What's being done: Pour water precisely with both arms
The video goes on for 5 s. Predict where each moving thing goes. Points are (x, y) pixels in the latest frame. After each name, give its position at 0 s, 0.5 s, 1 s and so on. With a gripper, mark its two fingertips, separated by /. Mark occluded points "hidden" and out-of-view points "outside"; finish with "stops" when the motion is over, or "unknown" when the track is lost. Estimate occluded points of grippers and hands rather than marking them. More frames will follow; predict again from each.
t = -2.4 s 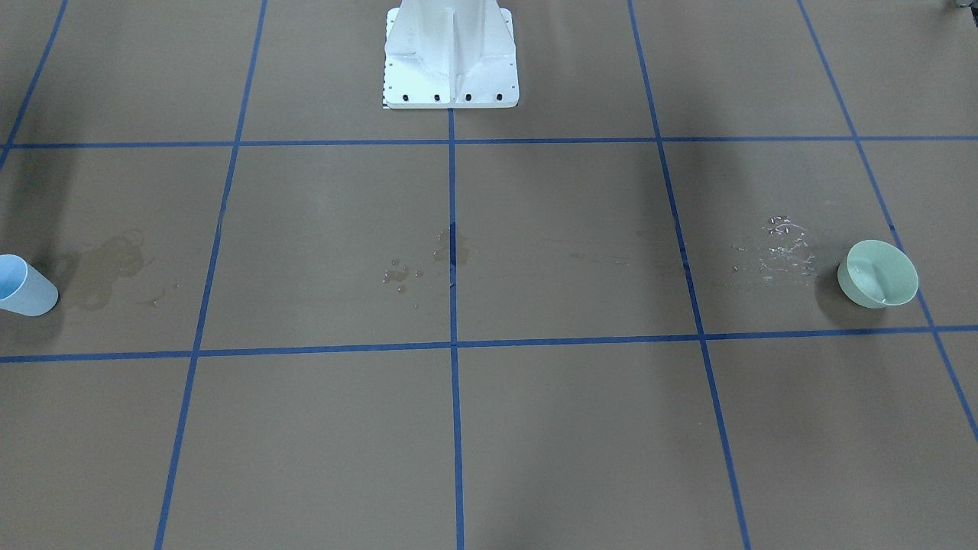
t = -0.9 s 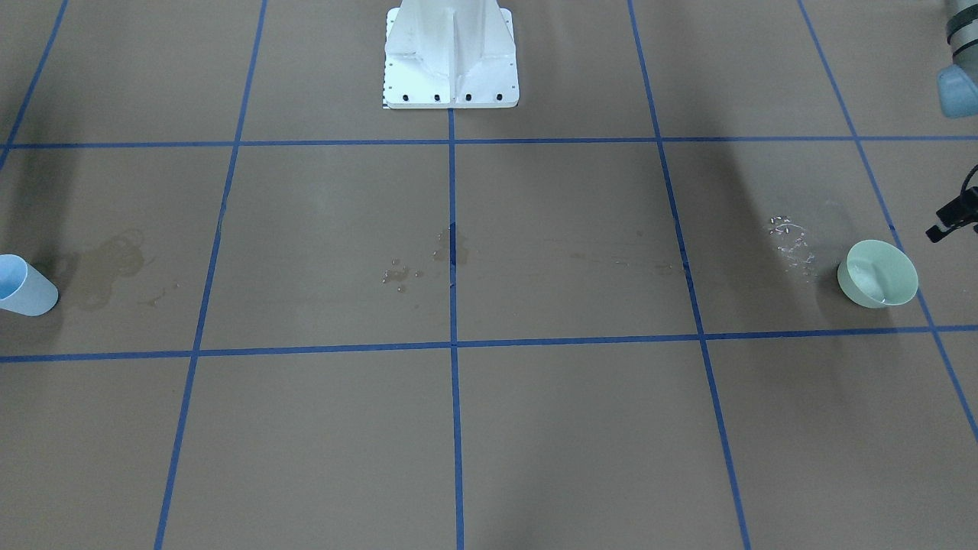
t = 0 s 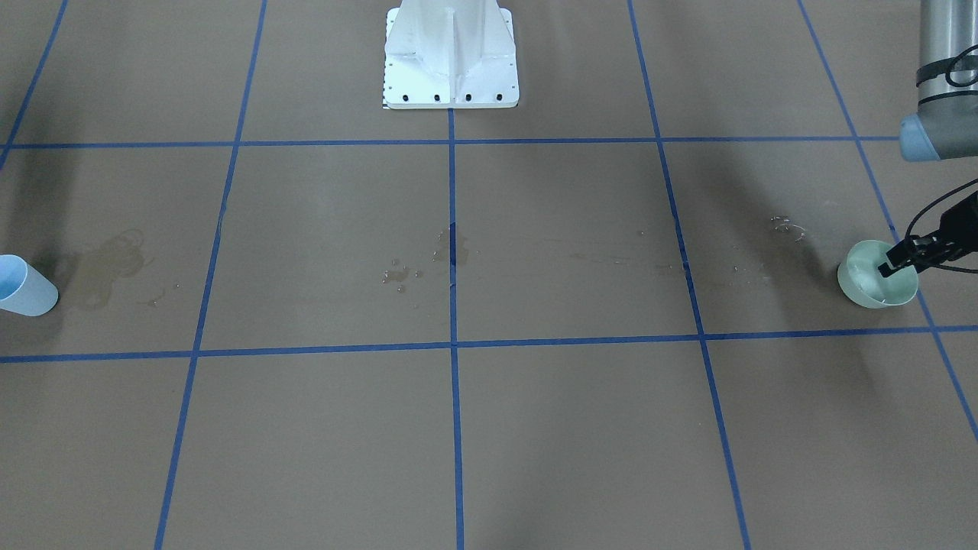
pale green bowl: (877, 273) (873, 266) (855, 262) (716, 280) (578, 298) (457, 313) (449, 310) stops
robot's left gripper: (909, 272)/(882, 274) (887, 266)/(886, 266) (890, 259)/(889, 259) (768, 263)/(767, 264) (546, 277)/(545, 278) (489, 299)/(488, 300) (481, 295)/(479, 295) (492, 292)/(467, 303) (515, 290)/(465, 312) (530, 279)/(482, 301) (539, 275)/(491, 297)
robot's right gripper: outside outside outside outside outside outside outside outside outside outside (46, 218)/outside

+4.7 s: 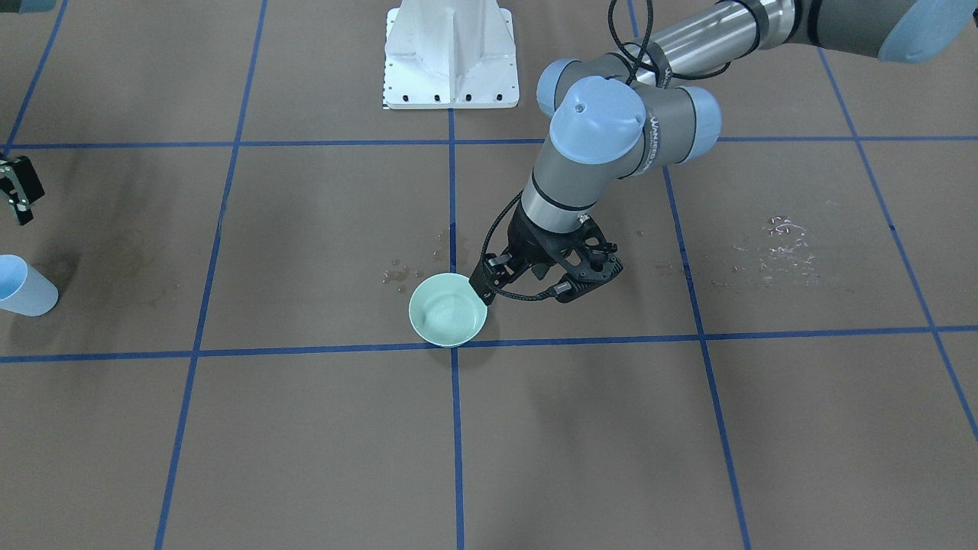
robot's left gripper: (536, 276)/(487, 298) (542, 276)/(495, 298) (543, 276)/(496, 298) (543, 275)/(496, 297) (546, 274)/(498, 296) (550, 272)/(504, 294) stops
robot's right gripper: (23, 215)/outside (42, 224)/outside (48, 235)/outside (46, 248)/outside (57, 263)/outside (72, 279)/(14, 263) (70, 282)/(11, 268) (52, 287)/outside (49, 292)/outside (44, 301)/outside (30, 317)/outside

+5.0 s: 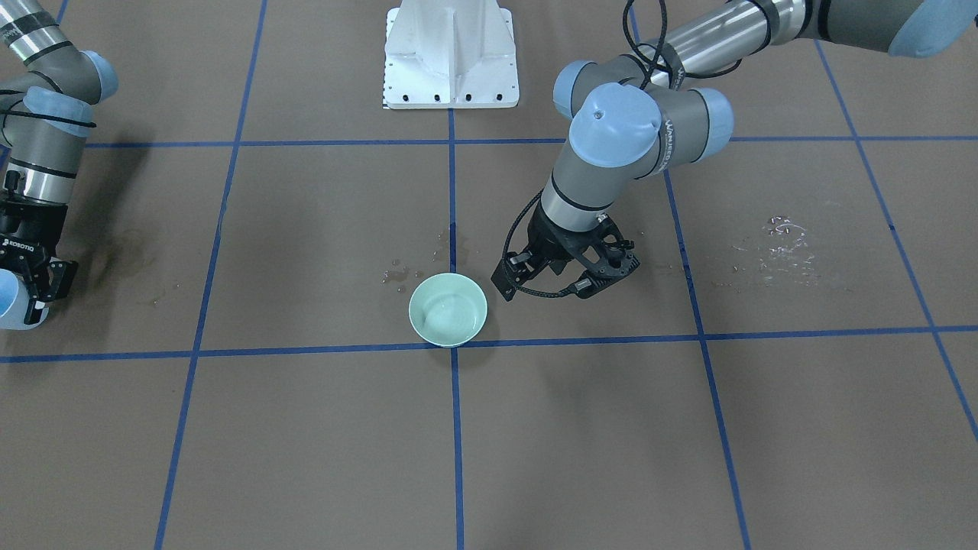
light blue cup: (14, 299) (43, 314) (80, 324) (188, 297) (295, 270) (370, 257) (395, 264) (415, 269) (428, 273) (424, 265) (419, 256)
robot's left gripper: (553, 271)/(507, 293) (570, 265)/(522, 283) (636, 258)/(585, 270) (705, 252)/(652, 259) (761, 254)/(706, 257) (771, 254)/(716, 257) stops
robot's right gripper: (30, 317)/outside (44, 338)/outside (124, 335)/(65, 347) (248, 308)/(196, 335) (365, 265)/(325, 295) (385, 242)/(349, 269) (403, 244)/(369, 269) (432, 256)/(399, 279) (440, 258)/(407, 280) (422, 249)/(390, 270) (422, 243)/(391, 264)

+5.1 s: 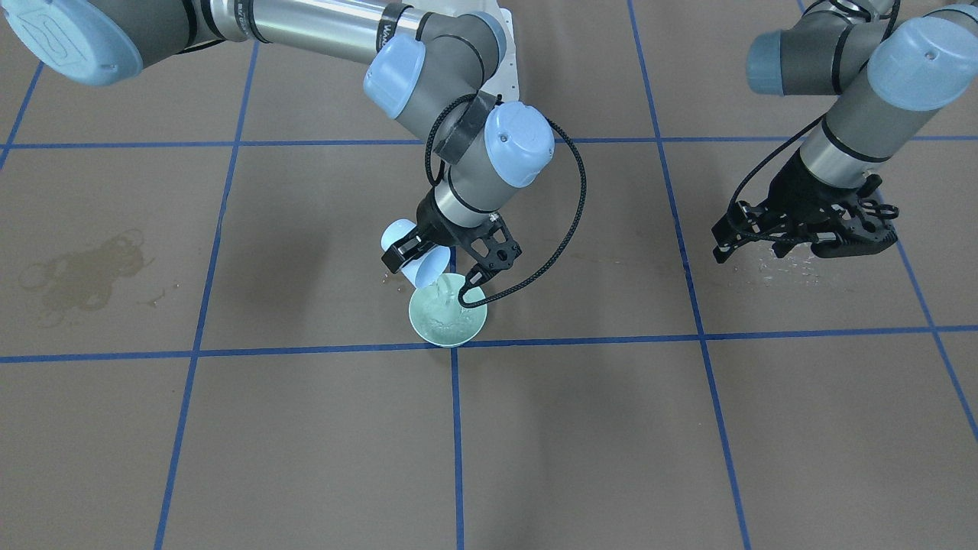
light blue cup: (417, 254) (406, 246) (391, 236) (352, 224) (296, 213) (194, 231) (89, 251) (8, 268) (4, 275) stops
robot's right gripper: (423, 243)/(392, 264) (420, 239)/(388, 260) (397, 218)/(362, 241) (390, 212)/(350, 238) (338, 219)/(286, 240) (150, 243)/(90, 240) (58, 257)/(8, 244) (8, 281)/outside (1, 292)/outside outside (7, 288)/outside

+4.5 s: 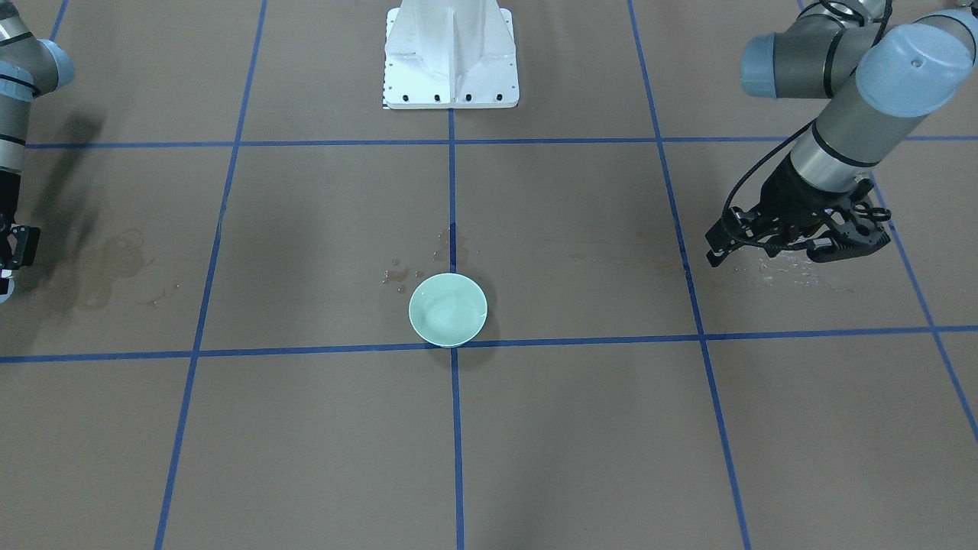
robot's left gripper: (765, 254)/(712, 261) (765, 254)/(712, 261) (764, 254)/(712, 261) (765, 254)/(712, 262) (765, 254)/(712, 262) (764, 254)/(712, 262) (764, 255)/(712, 262) (765, 254)/(712, 261) (755, 254)/(701, 261) (668, 266)/(613, 272) (549, 274)/(492, 279)
robot's right gripper: outside (5, 288)/outside (12, 286)/outside (6, 285)/outside (3, 285)/outside (7, 284)/outside (8, 282)/outside outside outside outside outside

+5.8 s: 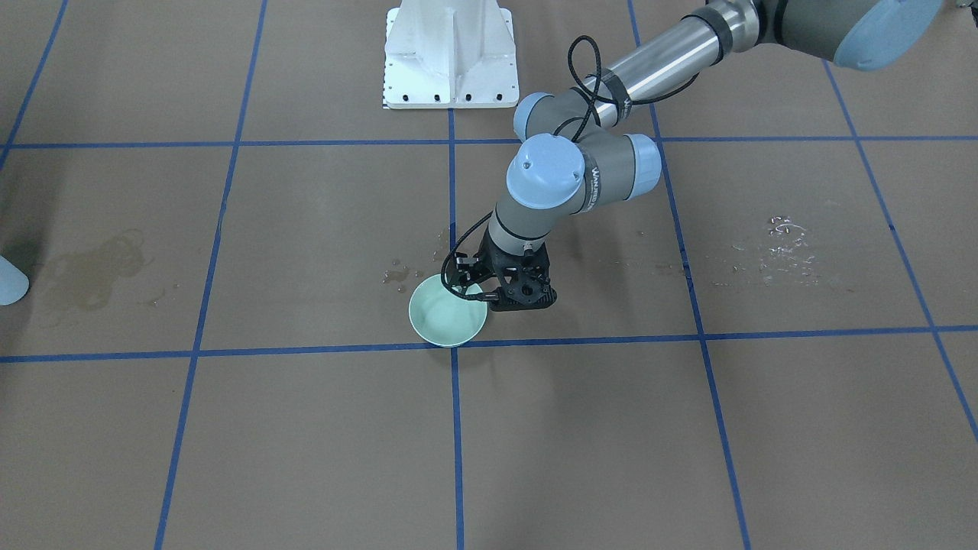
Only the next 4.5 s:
pale green bowl: (448, 310) (440, 303) (437, 296) (465, 296) (577, 272) (706, 233) (731, 213) (747, 195) (734, 187) (729, 182)
robot's left gripper: (512, 288)/(463, 289) (486, 291)/(467, 292) (470, 294)/(469, 294) (510, 291)/(508, 292) (653, 258)/(652, 258) (747, 236)/(746, 236) (775, 208)/(774, 209) (768, 193)/(767, 193) (757, 180)/(755, 181) (769, 172)/(738, 174)

